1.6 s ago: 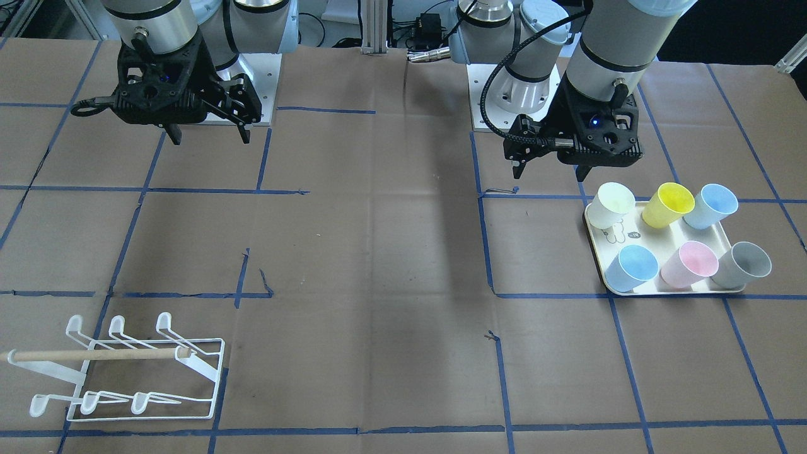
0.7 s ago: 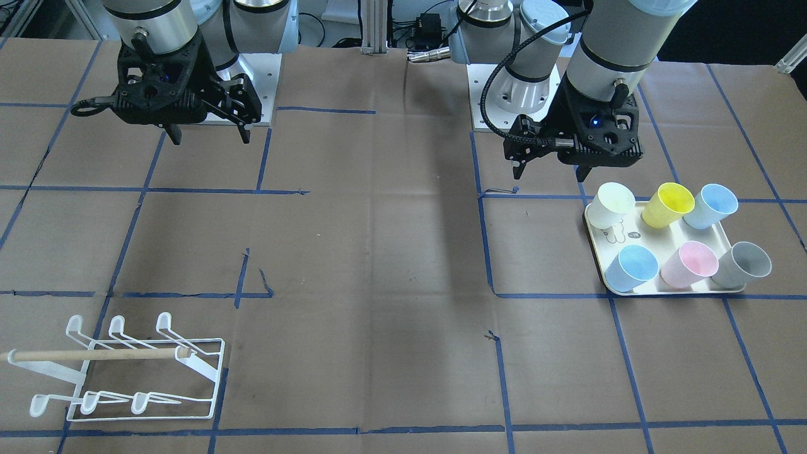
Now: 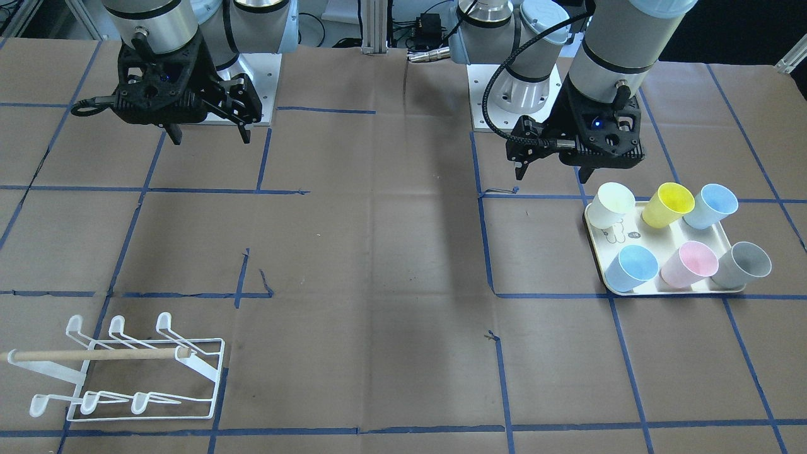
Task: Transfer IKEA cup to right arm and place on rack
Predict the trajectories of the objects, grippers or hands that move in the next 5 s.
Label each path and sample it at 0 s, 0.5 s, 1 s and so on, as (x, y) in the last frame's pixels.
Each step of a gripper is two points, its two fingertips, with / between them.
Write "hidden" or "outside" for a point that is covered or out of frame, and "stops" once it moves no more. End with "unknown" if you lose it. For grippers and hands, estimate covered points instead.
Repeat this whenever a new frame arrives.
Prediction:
light blue cup: (632, 267) (632, 267) (632, 267) (632, 267) (632, 267) (632, 267) (632, 267) (635, 268) (663, 270) (689, 272) (658, 274)
robot's left gripper: (583, 181)/(526, 177) (639, 189)/(581, 186) (689, 204)/(632, 200) (692, 231)/(639, 227) (667, 259)/(618, 255) (638, 265)/(595, 262) (638, 261)/(598, 260) (632, 264)/(609, 263) (635, 265)/(634, 265) (679, 261)/(678, 261) (671, 258)/(669, 258)
robot's right gripper: (245, 140)/(183, 141) (246, 142)/(183, 142) (250, 160)/(187, 163) (278, 192)/(218, 202) (299, 197)/(241, 211) (309, 200)/(254, 217) (330, 183)/(282, 207) (345, 163)/(305, 197) (334, 166)/(313, 200) (328, 156)/(318, 195) (322, 143)/(319, 186)

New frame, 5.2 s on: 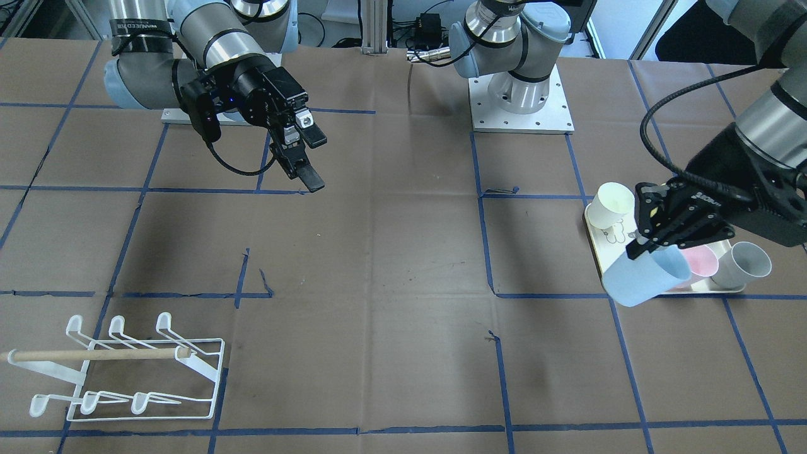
light blue cup: (644, 275) (546, 277) (488, 258) (431, 239) (410, 229) (389, 219) stops
robot's left gripper: (634, 255)/(633, 255) (539, 249)/(537, 248) (474, 243)/(473, 242) (430, 212)/(429, 211) (391, 196)/(390, 194) stops
robot's right gripper: (319, 147)/(318, 188) (314, 155)/(315, 194) (309, 156)/(312, 195) (296, 168)/(309, 199) (306, 190)/(320, 208) (323, 200)/(333, 211) (343, 210)/(349, 220) (361, 218)/(364, 227) (375, 232)/(376, 239) (377, 235)/(377, 241) (380, 241)/(380, 245)

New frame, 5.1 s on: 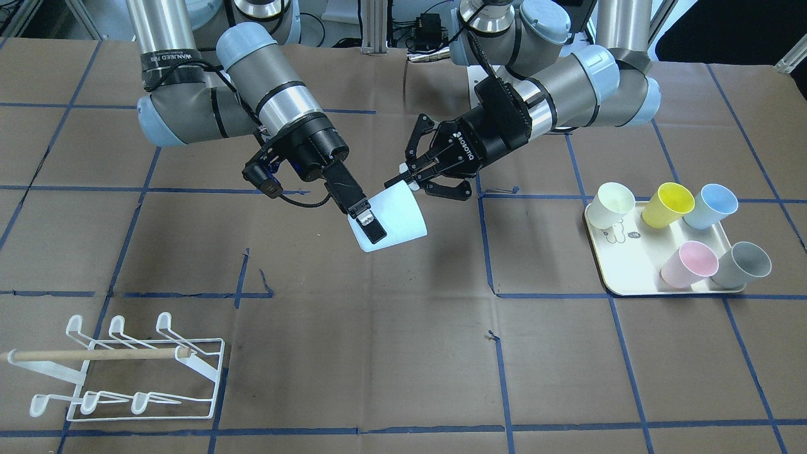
light blue cup: (388, 218) (388, 216) (377, 226) (362, 239) (314, 272) (221, 332) (168, 357) (119, 380) (116, 391) (123, 400) (136, 410)
robot's left gripper: (387, 192)/(386, 190) (397, 204)/(382, 180) (440, 228)/(402, 174) (514, 259)/(469, 214) (583, 303)/(527, 281) (592, 261)/(530, 258) (609, 195)/(549, 199) (659, 169)/(601, 170) (684, 153)/(636, 151) (659, 168)/(615, 167) (625, 192)/(585, 192)
robot's right gripper: (380, 241)/(380, 245) (381, 241)/(381, 245) (380, 242)/(380, 246) (361, 258)/(361, 264) (288, 305)/(279, 315) (210, 351)/(187, 359) (164, 383)/(121, 387) (122, 404)/(71, 403) (115, 419)/(66, 417) (128, 424)/(80, 422) (136, 424)/(81, 422)

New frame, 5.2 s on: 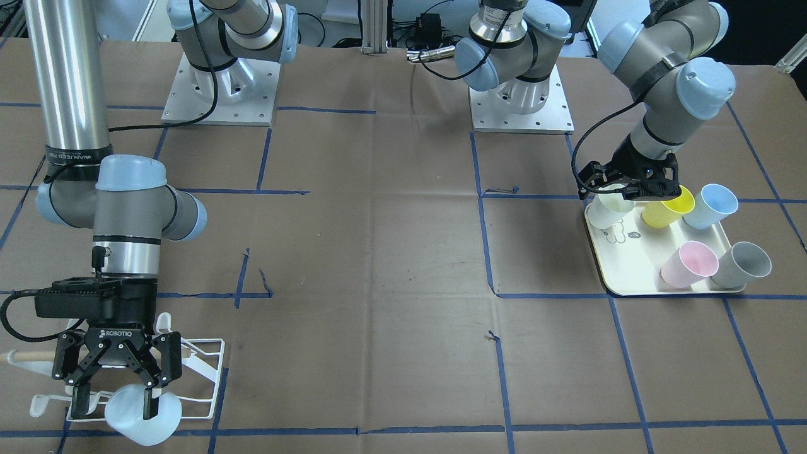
light blue cup: (143, 415) (153, 411) (158, 406) stops
white cup: (610, 206) (610, 206) (619, 208) (636, 212) (665, 236) (698, 269) (611, 303) (515, 313) (421, 289) (395, 269) (383, 259)
robot's left gripper: (618, 200)/(579, 201) (617, 206)/(582, 207) (610, 210)/(600, 211) (627, 210)/(626, 210) (699, 206)/(697, 206) (696, 250)/(695, 250) (595, 296)/(593, 294) (466, 272)/(465, 270) (413, 260)/(412, 258) (384, 236)/(383, 235) (380, 230)/(379, 228)
robot's right gripper: (141, 420)/(73, 418) (137, 417)/(68, 415) (142, 388)/(67, 389) (184, 322)/(116, 330) (248, 272)/(194, 293) (277, 252)/(248, 275) (295, 238)/(285, 260) (301, 230)/(302, 251) (302, 230)/(316, 245) (314, 238)/(331, 245) (331, 246)/(344, 246)

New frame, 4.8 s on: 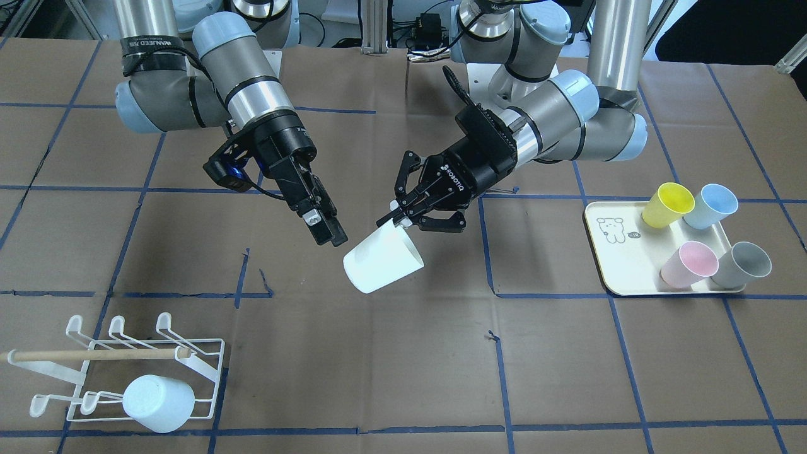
white cup: (383, 259) (383, 259) (383, 259) (383, 259) (383, 259) (386, 256) (390, 251) (394, 246) (395, 245) (390, 249) (371, 259)
robot's left gripper: (380, 230)/(379, 229) (380, 230)/(379, 229) (380, 230)/(379, 229) (380, 230)/(379, 229) (379, 230)/(378, 229) (380, 230)/(378, 229) (380, 231)/(378, 229) (389, 239)/(378, 224) (421, 256)/(381, 203) (492, 266)/(446, 214) (564, 298)/(511, 255)
robot's right gripper: (326, 243)/(341, 245) (340, 248)/(351, 245) (352, 265)/(361, 259) (358, 283)/(366, 274) (370, 287)/(375, 277) (374, 285)/(379, 275) (379, 288)/(382, 279) (392, 281)/(393, 273) (393, 280)/(394, 272) (392, 280)/(393, 273) (376, 289)/(379, 281)

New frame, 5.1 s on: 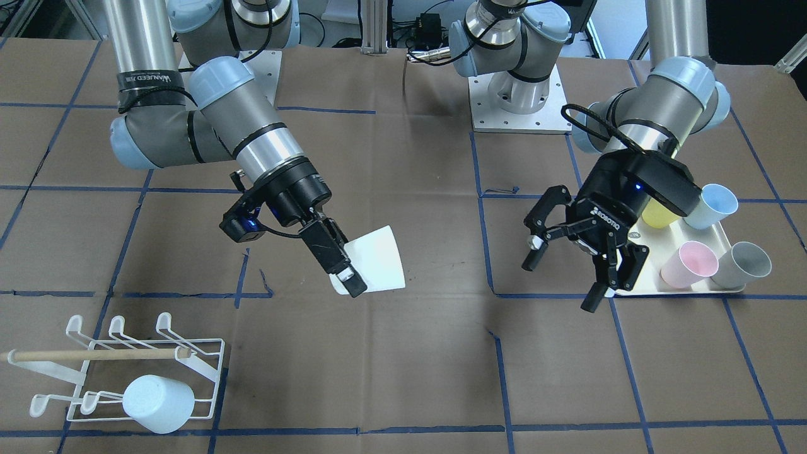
white cup: (368, 261) (301, 279) (227, 298) (124, 324) (70, 354) (37, 385) (20, 406) (38, 407) (56, 407) stops
robot's left gripper: (578, 305)/(524, 266) (624, 309)/(563, 296) (601, 222)/(540, 220) (584, 183)/(527, 181) (595, 170)/(536, 171) (594, 171)/(536, 174) (585, 173)/(526, 175) stops
robot's right gripper: (366, 293)/(369, 286) (315, 311)/(322, 305) (216, 331)/(222, 329) (112, 353)/(105, 355) outside outside outside (0, 442)/outside (17, 435)/outside (21, 431)/outside outside

